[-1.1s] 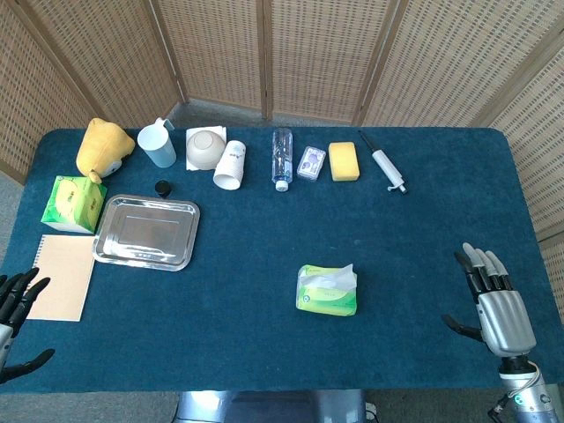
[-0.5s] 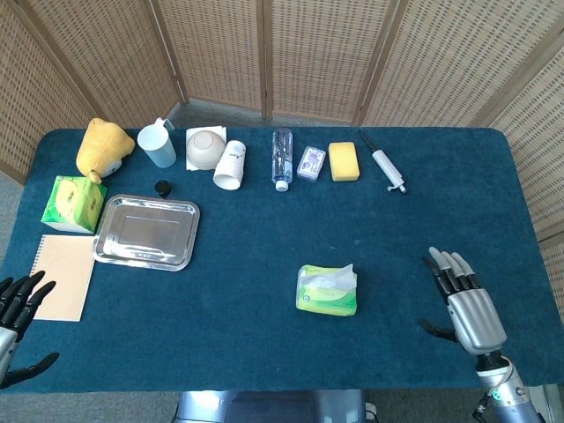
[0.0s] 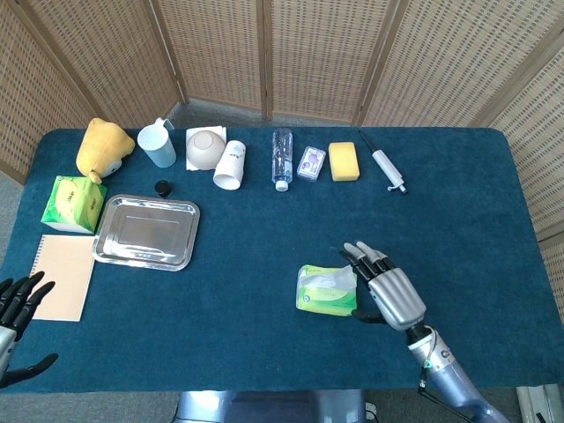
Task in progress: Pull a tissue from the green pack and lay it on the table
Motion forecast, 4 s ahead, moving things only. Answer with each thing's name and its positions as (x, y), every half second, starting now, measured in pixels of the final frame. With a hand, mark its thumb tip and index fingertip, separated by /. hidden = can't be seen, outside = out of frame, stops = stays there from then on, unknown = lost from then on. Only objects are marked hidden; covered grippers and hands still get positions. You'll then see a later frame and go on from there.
white tissue: (330, 279) (329, 281) (318, 274) (281, 266) (240, 282) (241, 310) (246, 329) stops
left robot hand: (57, 355)/(55, 283) (55, 354)/(51, 280) (53, 353)/(48, 279) (53, 353)/(46, 279) (52, 351)/(45, 278) (49, 348)/(40, 275) (51, 349)/(43, 276) (52, 349)/(45, 276) (56, 351)/(52, 278)
right robot hand: (352, 313)/(340, 252) (336, 300)/(327, 265) (322, 283)/(323, 267) (287, 278)/(289, 264) (248, 300)/(241, 284) (251, 322)/(218, 279) (305, 297)/(270, 245) (388, 287)/(377, 224) (430, 311)/(435, 246)

